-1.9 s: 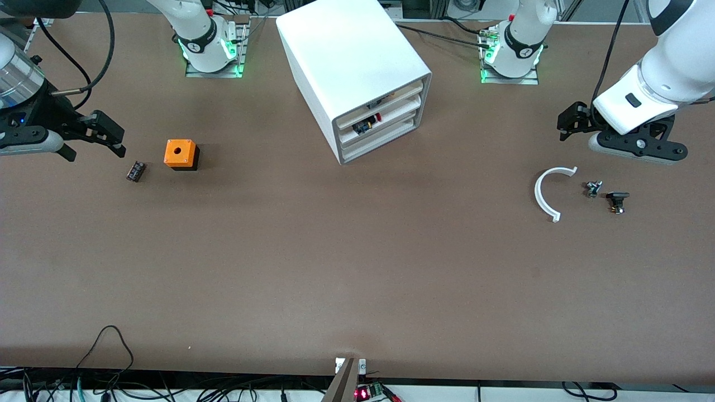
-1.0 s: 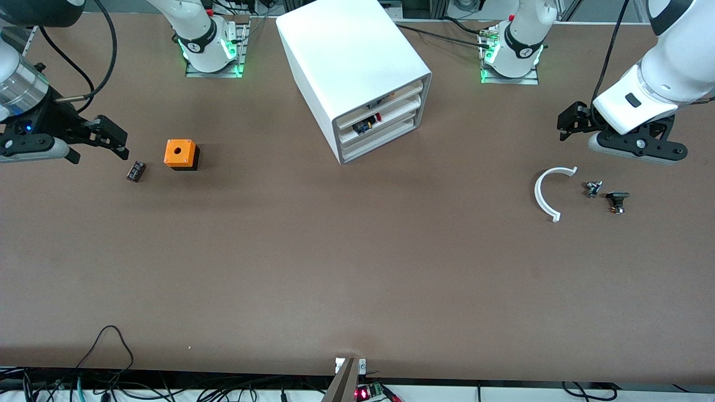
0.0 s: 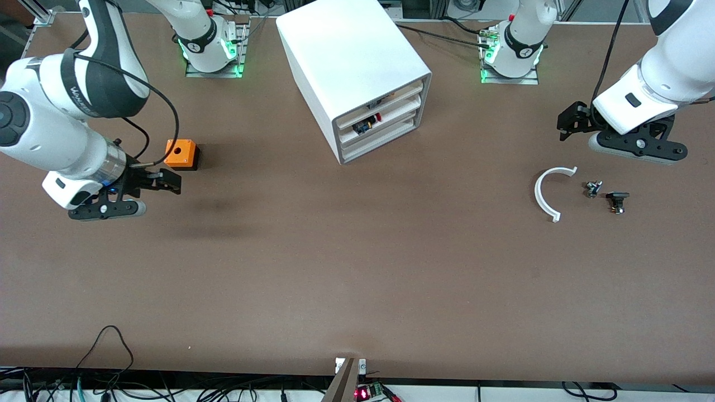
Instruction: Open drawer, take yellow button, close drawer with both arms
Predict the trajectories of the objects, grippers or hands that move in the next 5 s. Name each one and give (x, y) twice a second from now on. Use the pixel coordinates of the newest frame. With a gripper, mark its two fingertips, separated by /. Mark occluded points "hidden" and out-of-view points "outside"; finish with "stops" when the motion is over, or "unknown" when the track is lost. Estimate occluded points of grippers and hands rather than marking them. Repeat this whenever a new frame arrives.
robot's left gripper: (562, 137)/(608, 146) (549, 134)/(592, 144) (514, 111)/(550, 125) (469, 103)/(491, 125) (437, 107)/(447, 131) (409, 105)/(414, 124) (408, 99)/(410, 112) (408, 89)/(410, 102) (404, 93)/(406, 106) (399, 92)/(400, 100) (400, 92)/(401, 96)
robot's right gripper: (139, 194)/(176, 191) (167, 195)/(201, 195) (188, 187)/(221, 195) (206, 184)/(237, 197) (221, 186)/(250, 203) (232, 186)/(259, 204) (233, 187)/(260, 206) (249, 185)/(271, 206) (259, 187)/(278, 212) (262, 187)/(278, 214) (269, 192)/(282, 221)

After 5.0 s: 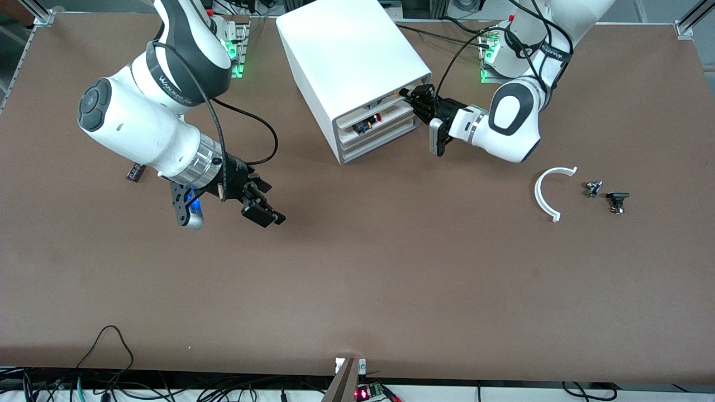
white top drawer: (364, 68) (372, 81) (387, 106) (398, 124) stops
yellow push button: hidden (388, 104) (405, 126) (416, 144) (418, 147) (418, 147) (417, 148) (408, 154) (399, 159) (365, 174) (297, 200)
robot's left gripper: (400, 92)/(401, 96) (404, 93)/(404, 97) (427, 122)/(427, 126) (445, 143)/(445, 148) (461, 133)/(466, 153) (491, 130)/(510, 150) (508, 118)/(541, 135) (526, 129)/(565, 143) (519, 156)/(559, 165) (489, 175)/(528, 172) (443, 200)/(478, 189)
robot's right gripper: (269, 191)/(281, 220) (290, 190)/(301, 222) (314, 186)/(329, 218) (341, 172)/(356, 204) (381, 154)/(399, 182) (395, 146)/(414, 171) (397, 146)/(416, 170) (405, 154)/(412, 162) (403, 155)/(411, 163) (353, 185)/(363, 193) (281, 215)/(293, 219)

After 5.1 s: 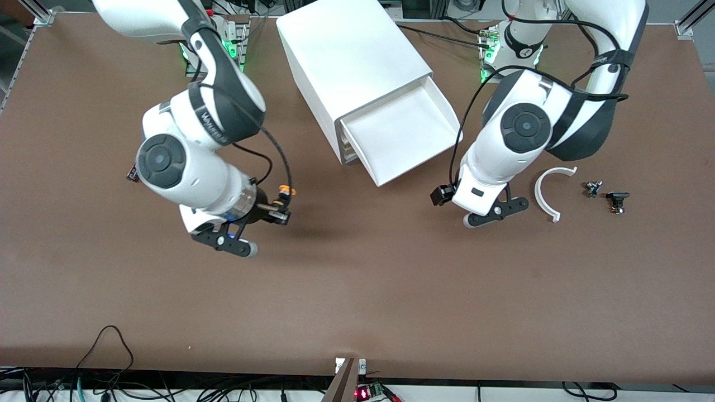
white top drawer: (400, 127) (400, 127) (400, 127) (385, 105) (371, 80) (365, 71) stops
yellow push button: (284, 203) (226, 216) (199, 227) (188, 229) stops
robot's left gripper: (440, 201)/(474, 189) (417, 186)/(448, 173) (407, 178)/(438, 165) (390, 158)/(420, 145) (376, 139)/(406, 129) (370, 131)/(400, 121) (366, 125)/(395, 114) (370, 127)/(399, 115) (414, 148)/(451, 141) (481, 163)/(524, 166) (558, 164)/(600, 174)
robot's right gripper: (270, 218)/(282, 222) (219, 231)/(231, 231) (192, 242)/(204, 242) (179, 242)/(190, 242) (177, 241)/(189, 241) (163, 244)/(193, 244) (150, 242)/(183, 242) (126, 221)/(162, 219) (106, 192)/(146, 193) (102, 176)/(146, 176) (96, 168)/(141, 167)

